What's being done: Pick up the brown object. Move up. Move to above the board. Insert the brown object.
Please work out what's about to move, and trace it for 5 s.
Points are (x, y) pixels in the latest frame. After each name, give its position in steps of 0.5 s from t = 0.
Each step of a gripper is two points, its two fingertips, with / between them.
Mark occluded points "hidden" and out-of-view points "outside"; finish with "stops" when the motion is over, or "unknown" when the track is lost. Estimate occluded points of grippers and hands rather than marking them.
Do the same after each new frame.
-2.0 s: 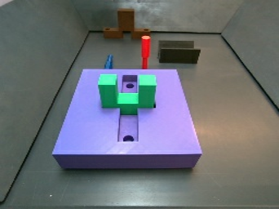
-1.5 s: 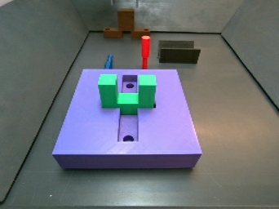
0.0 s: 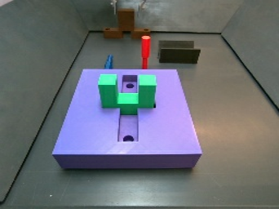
brown T-shaped block: (126, 25) (126, 25) (127, 24) (125, 24) (125, 24) (124, 24) (123, 7) hidden hidden hidden hidden
gripper: (138, 15)/(116, 13) (137, 20)/(116, 17) (133, 20)/(120, 19) (131, 20)/(121, 19) (129, 20)/(119, 19) (128, 19)/(118, 18) (128, 5)/(117, 4) outside outside outside outside

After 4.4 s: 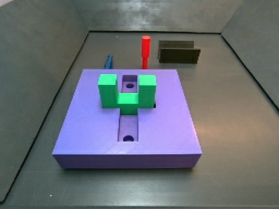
brown T-shaped block: hidden hidden hidden hidden (148, 8) (148, 33) (151, 45) (150, 49) (147, 54) (137, 65) (127, 75)
gripper: outside outside outside outside outside (153, 18)/(138, 11) (153, 28)/(142, 19) (149, 31)/(144, 21) (147, 34)/(144, 23) (136, 47)/(136, 36) (126, 59)/(127, 48)

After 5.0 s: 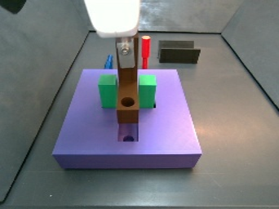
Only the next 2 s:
brown T-shaped block: (127, 75) (123, 81) (124, 86) (130, 93) (128, 99)
gripper: (126, 59)/(127, 48) (122, 69)/(124, 57) (124, 71)/(125, 60) (129, 79)/(130, 67) (127, 86)/(128, 74)

